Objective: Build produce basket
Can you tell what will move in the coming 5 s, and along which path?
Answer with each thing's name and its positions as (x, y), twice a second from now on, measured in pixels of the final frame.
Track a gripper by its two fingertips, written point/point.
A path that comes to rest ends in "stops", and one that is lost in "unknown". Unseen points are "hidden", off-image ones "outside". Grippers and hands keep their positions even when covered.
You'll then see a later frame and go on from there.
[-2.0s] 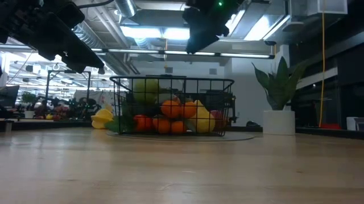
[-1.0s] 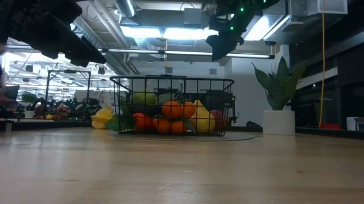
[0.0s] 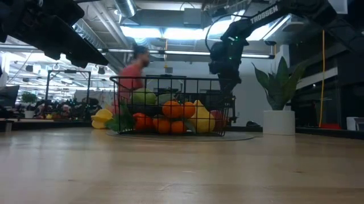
red pomegranate: (216, 120) (216, 120) (216, 120) (216, 120) (216, 120) (215, 120) (213, 120) (212, 120) (209, 109) (205, 96) (203, 92)
robot's right gripper: (222, 96)/(224, 98) (222, 97)/(224, 100) (226, 111)/(230, 115) (226, 113)/(229, 116) (223, 113)/(226, 116) (228, 130)/(230, 132) (221, 122)/(223, 123) (222, 122)/(223, 122) (224, 122)/(224, 122) (221, 113)/(221, 113) (209, 74)/(209, 74)

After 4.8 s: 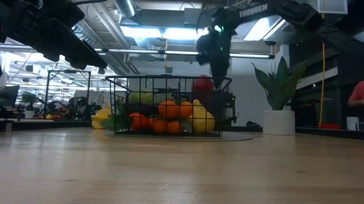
red pomegranate: (202, 88) (203, 96) (203, 104) (203, 110) (203, 115) stops
robot's right gripper: (216, 90)/(216, 90) (204, 60)/(204, 61) (205, 63)/(205, 66) (205, 57)/(206, 62) outside outside (282, 34)/(277, 39) (268, 32)/(263, 37) (287, 21)/(280, 26) (290, 34)/(284, 38) (289, 49)/(284, 53)

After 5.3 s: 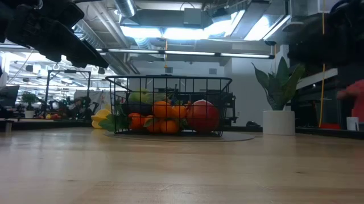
robot's left gripper: (108, 63)/(98, 59) (121, 42)/(120, 34) (130, 18)/(130, 10) (130, 18)/(129, 9) (128, 21)/(131, 12) (118, 51)/(126, 51) (99, 94)/(108, 95) (97, 103)/(109, 103) (103, 104)/(115, 103) (98, 115)/(110, 115) (96, 115)/(103, 116)
robot's right gripper: (290, 55)/(284, 59) (290, 70)/(285, 74) stops

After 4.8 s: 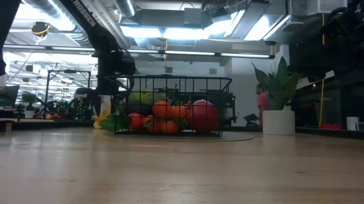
yellow starfruit: (103, 119) (98, 117) (115, 86) (163, 42) (169, 83) (168, 96) stops
robot's left gripper: (97, 115)/(108, 116) (99, 114)/(100, 114) (109, 85)/(109, 85) (162, 31)/(162, 31) (165, 39)/(169, 35) (164, 39)/(169, 35) (162, 42)/(167, 36) (137, 43)/(136, 37) (113, 30)/(110, 24) (101, 7)/outside (87, 3)/outside
robot's right gripper: (290, 70)/(285, 73) (290, 70)/(285, 73) (290, 70)/(285, 73) (290, 70)/(285, 73) (290, 70)/(285, 74) (290, 70)/(285, 74) (290, 71)/(285, 73) (290, 67)/(284, 71) (288, 53)/(283, 57) stops

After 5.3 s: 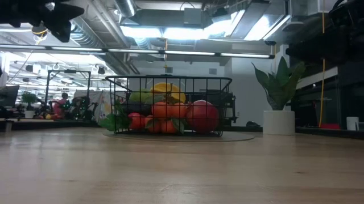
robot's left gripper: (83, 8)/outside (87, 15)/(79, 4) (89, 19)/(80, 10) (94, 51)/(88, 45) (93, 55)/(86, 49) stops
robot's right gripper: (288, 54)/(283, 56) (289, 56)/(283, 58) (289, 57)/(283, 59) (289, 66)/(284, 67) (290, 67)/(284, 68) (289, 61)/(283, 64) (291, 60)/(285, 65) (296, 48)/(288, 52) (296, 51)/(289, 56) stops

